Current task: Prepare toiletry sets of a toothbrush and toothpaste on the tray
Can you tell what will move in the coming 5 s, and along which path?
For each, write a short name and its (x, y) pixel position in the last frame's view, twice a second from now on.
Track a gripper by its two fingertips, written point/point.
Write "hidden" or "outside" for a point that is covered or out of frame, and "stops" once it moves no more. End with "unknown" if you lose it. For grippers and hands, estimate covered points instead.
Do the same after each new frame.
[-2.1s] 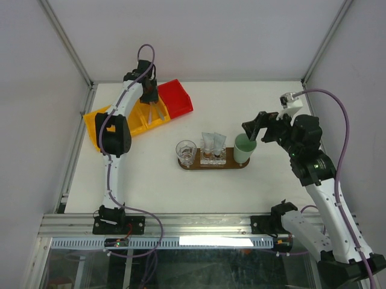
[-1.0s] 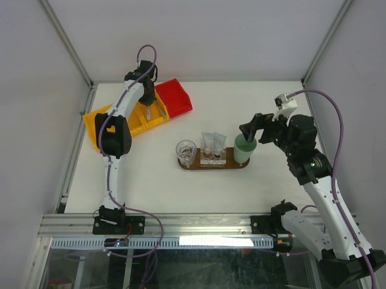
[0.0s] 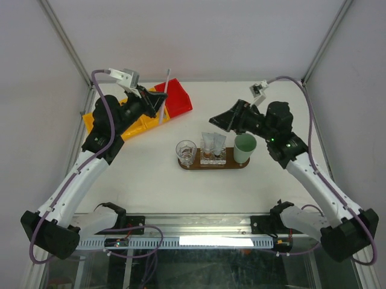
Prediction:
pink toothbrush: (165, 99) (166, 99) (164, 98) (165, 99) (166, 100) (170, 100) (175, 100) (194, 121) (211, 144) (207, 143) (207, 142)
robot's left gripper: (166, 93)/(166, 94) (167, 94)/(167, 94) (166, 94)/(166, 94) (167, 94)/(167, 94) (168, 95)/(168, 96) (169, 97)/(169, 97) (162, 94)/(177, 100) (152, 89)/(172, 96) (149, 89)/(169, 94) stops
robot's right gripper: (210, 120)/(218, 121) (171, 116)/(179, 116) (174, 83)/(177, 84) (172, 81)/(179, 82) (169, 88)/(175, 88) (167, 89)/(170, 90) (173, 87)/(173, 87) (203, 105)/(203, 105) (206, 136)/(206, 136) stops

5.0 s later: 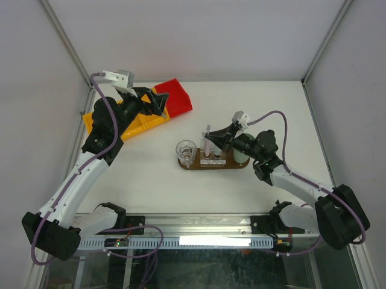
pink toothbrush: (207, 142) (207, 144) (207, 147) (207, 149) (207, 150) (209, 152) (214, 166) (229, 188) (238, 196) stops
robot's right gripper: (206, 133)/(206, 133) (205, 135)/(205, 135) (205, 139)/(205, 139) (204, 140)/(204, 140) (205, 141)/(205, 141) (206, 141)/(207, 140) (206, 141)/(207, 139) (210, 144)/(214, 139) (209, 165)/(216, 156) (222, 190)/(227, 177) (224, 194)/(225, 185)

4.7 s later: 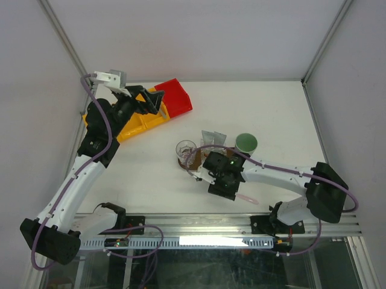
pink toothbrush: (238, 196) (238, 196) (235, 195) (225, 190) (216, 180) (210, 167) (211, 154) (214, 149) (215, 150) stops
robot's right gripper: (229, 197)/(232, 186) (225, 196)/(226, 189) (220, 192)/(220, 191) (211, 186)/(211, 186) (203, 179)/(203, 179) (197, 163)/(197, 163) (207, 145)/(207, 145) (215, 138)/(215, 138) (218, 141)/(218, 141) (218, 142)/(218, 142) (216, 144)/(216, 144)

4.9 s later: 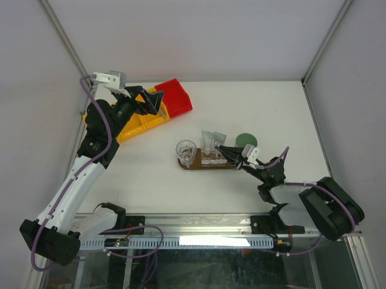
robot's left gripper: (142, 86)/(162, 91) (150, 89)/(169, 94) (199, 125)/(210, 129) (206, 136)/(214, 150) (214, 144)/(214, 155) (216, 140)/(216, 149) (219, 143)/(219, 149) stops
robot's right gripper: (216, 144)/(216, 144) (216, 144)/(216, 144) (217, 144)/(217, 144) (217, 145)/(217, 145) (217, 146)/(217, 146) (217, 146)/(217, 146) (217, 146)/(217, 146) (217, 146)/(217, 146) (220, 149)/(229, 137) (256, 117)/(277, 114) (267, 120)/(289, 119)

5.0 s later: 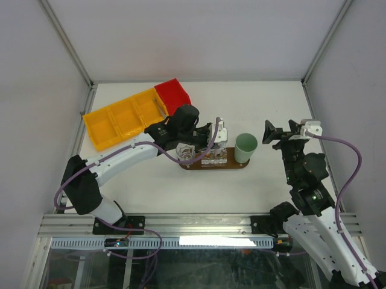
robot's left gripper: (220, 146)/(220, 147) (220, 146)/(220, 147) (220, 146)/(220, 148) (220, 145)/(220, 148) (221, 147)/(221, 150) (223, 150)/(223, 153) (223, 145)/(223, 155) (188, 94)/(202, 115) (149, 94)/(159, 90) (154, 108)/(158, 105) (159, 114)/(166, 110)
robot's right gripper: (267, 120)/(289, 120) (266, 122)/(288, 122) (266, 123)/(288, 122) (266, 124)/(288, 123) (264, 124)/(285, 123) (264, 125)/(285, 123) (260, 126)/(282, 125) (259, 125)/(280, 124) (260, 128)/(282, 126) (264, 129)/(285, 127) (264, 129)/(285, 128)

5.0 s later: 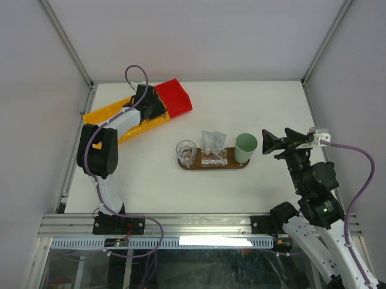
grey toothbrush: (159, 108) (159, 108) hidden hidden hidden (153, 88) (168, 82) (192, 93) (194, 95) (195, 97) (196, 99)
robot's left gripper: (159, 114)/(165, 110) (161, 116)/(167, 112) (161, 118)/(166, 115) (163, 117)/(165, 116) (160, 116)/(161, 115) (153, 113)/(154, 112) (166, 94)/(168, 95) (182, 117)/(182, 118) (184, 119)/(184, 121) stops
robot's right gripper: (264, 129)/(285, 128) (264, 129)/(285, 128) (263, 130)/(284, 129) (263, 130)/(284, 129) (263, 130)/(284, 129) (262, 131)/(283, 129) (249, 129)/(267, 125) (223, 114)/(230, 111) (202, 95)/(206, 95) (201, 89)/(204, 88) (200, 88)/(202, 88)

